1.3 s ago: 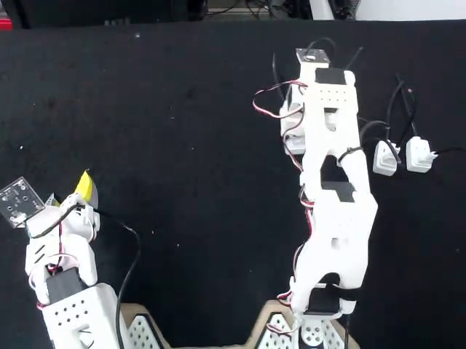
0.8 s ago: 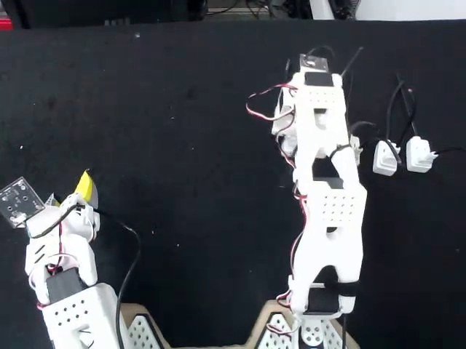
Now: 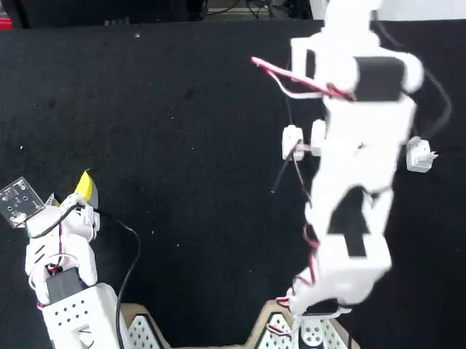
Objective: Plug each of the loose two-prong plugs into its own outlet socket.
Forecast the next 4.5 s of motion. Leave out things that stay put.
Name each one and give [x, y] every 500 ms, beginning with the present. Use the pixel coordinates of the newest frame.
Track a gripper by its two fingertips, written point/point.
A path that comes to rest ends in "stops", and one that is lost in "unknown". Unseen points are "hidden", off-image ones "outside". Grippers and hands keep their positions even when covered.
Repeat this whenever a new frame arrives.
left gripper: [87, 170]/[54, 193] [97, 169]/[63, 190] [102, 182]/[70, 198] [108, 196]/[77, 207] [114, 209]/[84, 216] [120, 216]/[94, 228] [119, 220]/[103, 237] [118, 222]/[106, 239] [137, 222]/[119, 238] [138, 222]/[120, 238]
right gripper: [309, 91]/[341, 91] [317, 124]/[344, 128] [309, 156]/[335, 159] [301, 188]/[326, 190] [293, 220]/[317, 222] [291, 230]/[315, 230] stops

